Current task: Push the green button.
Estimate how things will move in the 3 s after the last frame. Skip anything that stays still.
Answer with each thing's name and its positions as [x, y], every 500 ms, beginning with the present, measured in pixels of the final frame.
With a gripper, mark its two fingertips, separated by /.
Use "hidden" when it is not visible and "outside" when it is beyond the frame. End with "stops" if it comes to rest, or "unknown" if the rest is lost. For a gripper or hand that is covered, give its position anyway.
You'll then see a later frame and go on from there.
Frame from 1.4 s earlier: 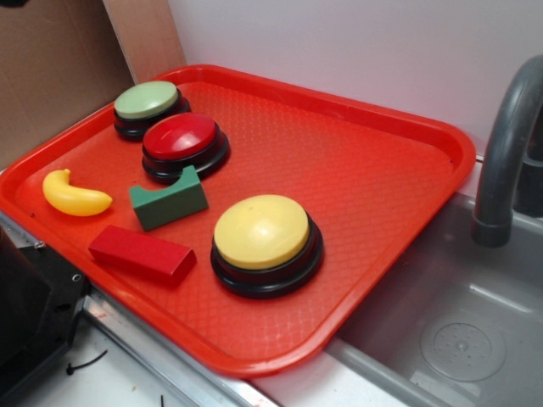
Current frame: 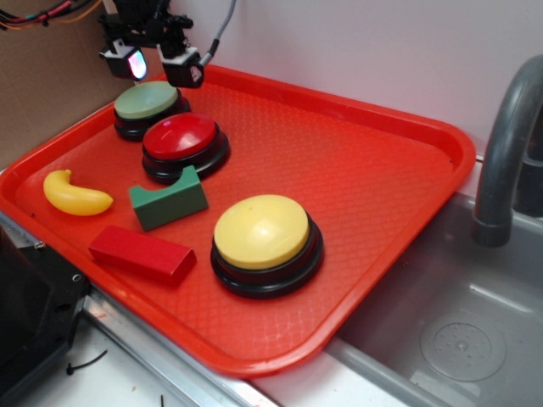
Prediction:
robot's right gripper: [142, 76]/[189, 81] [144, 87]/[187, 95] [137, 89]/[181, 97] [124, 70]/[170, 75] [124, 58]/[171, 64] [124, 45]/[171, 51] [124, 37]/[172, 42]

